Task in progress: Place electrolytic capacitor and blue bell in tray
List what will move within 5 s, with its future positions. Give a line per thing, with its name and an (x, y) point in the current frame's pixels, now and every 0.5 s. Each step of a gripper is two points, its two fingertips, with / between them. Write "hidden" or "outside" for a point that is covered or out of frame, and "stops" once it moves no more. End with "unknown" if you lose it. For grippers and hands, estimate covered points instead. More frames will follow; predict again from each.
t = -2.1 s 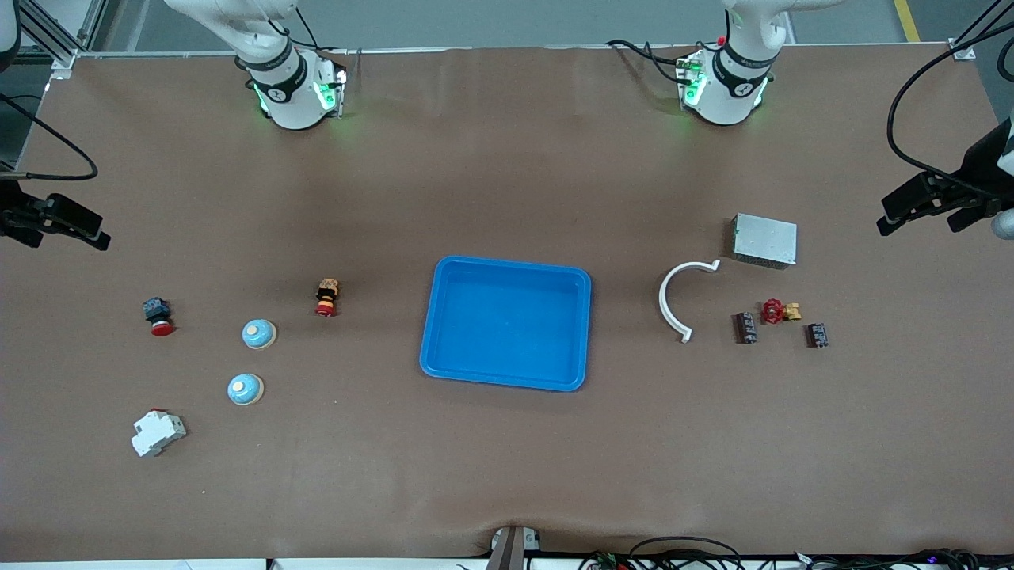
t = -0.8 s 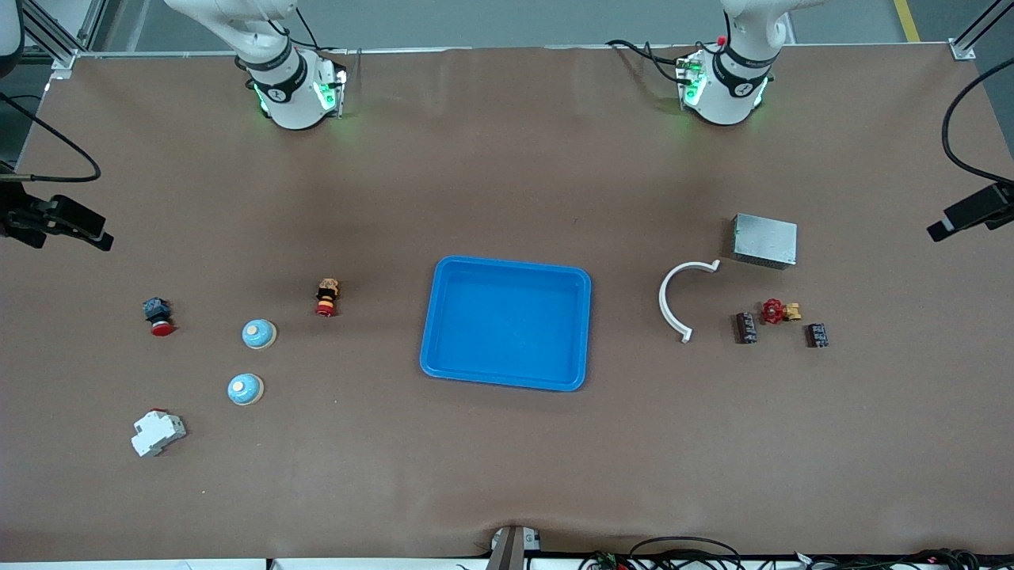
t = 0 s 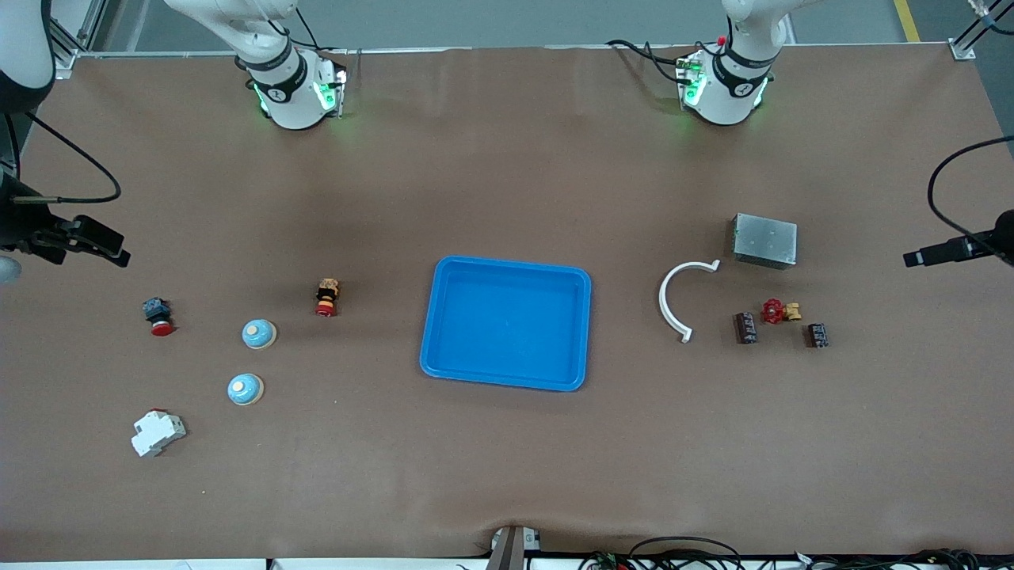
black electrolytic capacitor: (818, 334) (818, 334) (818, 334) (818, 334) (818, 334) (818, 334) (818, 334) (823, 337) (842, 323) (772, 305) (646, 302)
robot's left gripper: (908, 260)/(950, 250) (872, 292)/(915, 283) (846, 304)/(887, 293) (821, 319)/(860, 309) (806, 335)/(844, 326) (805, 337)/(844, 328) (805, 337)/(836, 329) (815, 341)/(828, 336) (837, 326)/(851, 320) (771, 302)/(786, 292) (642, 296)/(654, 284)
robot's right gripper: (67, 260)/(126, 262) (121, 306)/(172, 312) (163, 341)/(208, 349) (189, 363)/(231, 370) (217, 370)/(257, 377) (224, 376)/(263, 383) (220, 383)/(260, 388) (221, 385)/(261, 391) (223, 386)/(263, 391) (232, 391)/(260, 395) (238, 380)/(265, 385)

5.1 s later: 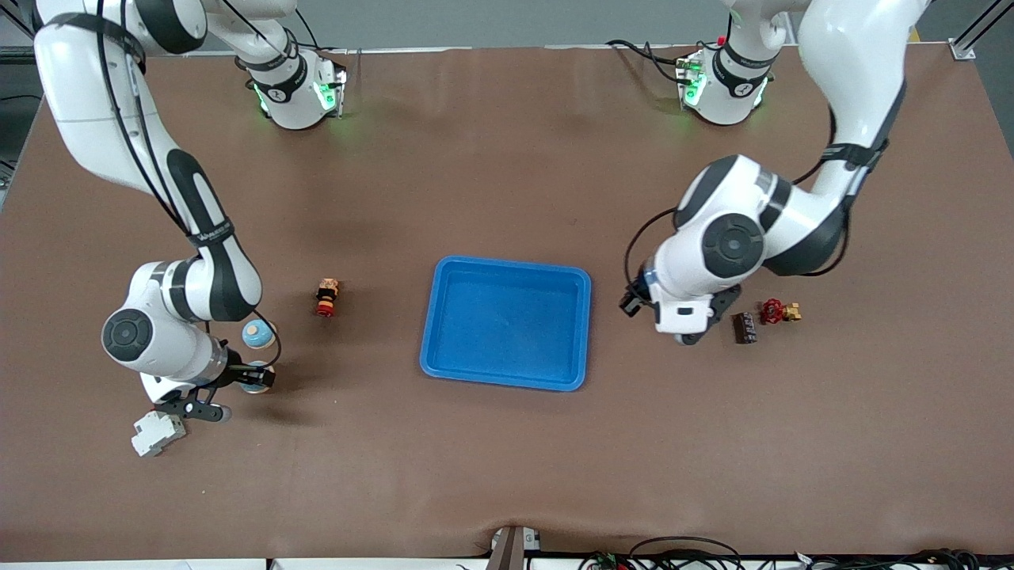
blue bell: (255, 377) (320, 340) (388, 304) (426, 292) (449, 294) (457, 303) (460, 304) (463, 304) stops
black electrolytic capacitor: (631, 302) (574, 309) (557, 316) (555, 318) (550, 313) (553, 309) (555, 306) stops
robot's left gripper: (632, 297)/(643, 285) (564, 307)/(572, 294) (557, 317)/(564, 304) (556, 317)/(563, 305) (549, 310)/(556, 298) (553, 307)/(561, 293) (557, 322)/(576, 287) (621, 324)/(652, 292) (681, 335)/(723, 315) (710, 342)/(752, 329) (722, 334)/(764, 326)
robot's right gripper: (240, 377)/(268, 382) (307, 331)/(336, 342) (381, 293)/(409, 308) (415, 285)/(441, 301) (436, 284)/(459, 301) (447, 294)/(469, 312) (453, 295)/(474, 312) (453, 294)/(474, 312) (454, 293)/(474, 311) (456, 294)/(476, 312) (460, 292)/(490, 316)

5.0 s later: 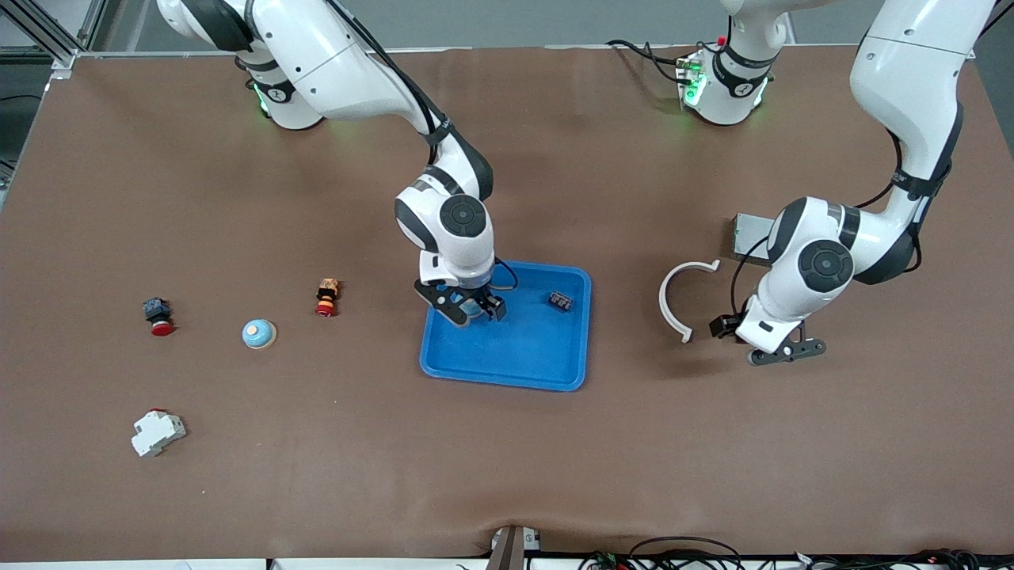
blue bell: (258, 332) (258, 332) (258, 332) (258, 332) (258, 332) (258, 332) (259, 332) (263, 332) (281, 329) (318, 328) (366, 334)
black electrolytic capacitor: hidden (746, 328) (746, 328) (744, 327) (726, 319) (709, 312) (684, 304) (620, 302) (572, 321) (558, 340) (552, 344)
robot's left gripper: (722, 334)/(764, 326) (720, 329)/(760, 322) (718, 328)/(758, 321) (717, 331)/(754, 324) (728, 332)/(742, 329) (719, 331)/(734, 328) (688, 306)/(702, 300) (616, 298)/(629, 289) (576, 320)/(587, 308) (552, 340)/(561, 328) (544, 344)/(553, 333)
robot's right gripper: (460, 291)/(490, 315) (419, 302)/(455, 325) (302, 332)/(347, 347) (209, 342)/(254, 347) (196, 349)/(239, 352) (227, 346)/(266, 349) (238, 340)/(277, 343) (246, 342)/(270, 344) (257, 336)/(282, 340) (300, 331)/(326, 339) (374, 328)/(398, 339)

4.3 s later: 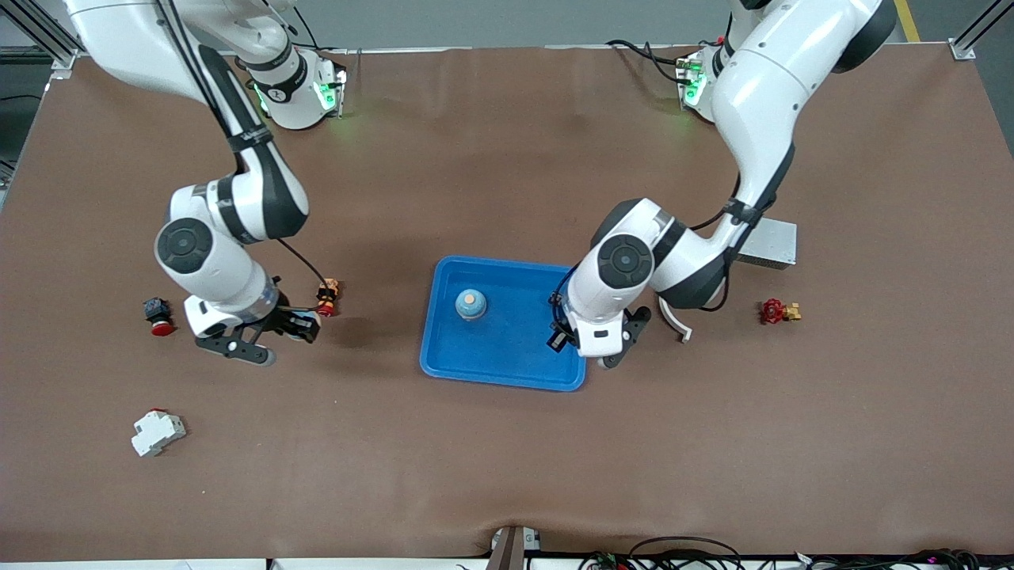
blue bell: (303, 326) (351, 332) (399, 338) (447, 344) (458, 341) (459, 344) (458, 349) (462, 349) (468, 343) stops
black electrolytic capacitor: (559, 339) (554, 343) (548, 346) (542, 350) (539, 358) (546, 351) (553, 342) stops
robot's left gripper: (560, 338)/(570, 325) (540, 341)/(550, 329) (544, 351)/(553, 340) (544, 353)/(553, 341) (538, 362)/(558, 338) (546, 368)/(571, 335) (585, 346)/(623, 318) (655, 334)/(702, 312) (737, 331)/(787, 315) (812, 322)/(863, 310) (821, 302)/(872, 295)
robot's right gripper: (282, 331)/(308, 338) (351, 328)/(376, 338) (411, 332)/(434, 345) (428, 338)/(450, 352) (438, 335)/(460, 350) (432, 338)/(454, 353) (436, 342)/(457, 357) (441, 344)/(462, 359) (449, 339)/(470, 355) stops

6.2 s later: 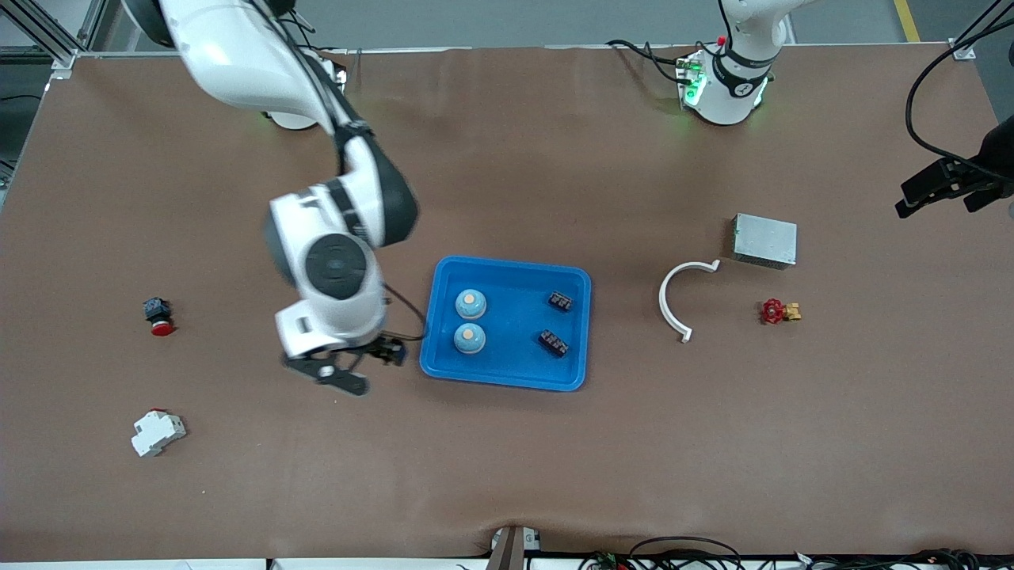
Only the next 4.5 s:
robot's left gripper: (901, 214)/(964, 208) (886, 208)/(950, 204) (879, 209)/(943, 207) (869, 213)/(933, 213) (867, 214)/(931, 214) (866, 214)/(930, 215) (863, 214)/(927, 215) (865, 214)/(928, 215) (865, 216)/(928, 216) (878, 217)/(944, 217)
robot's right gripper: (333, 339)/(381, 358) (209, 337)/(269, 345) (78, 315)/(144, 319) (26, 265)/(94, 273) (19, 216)/(80, 224) (19, 200)/(81, 208) stops

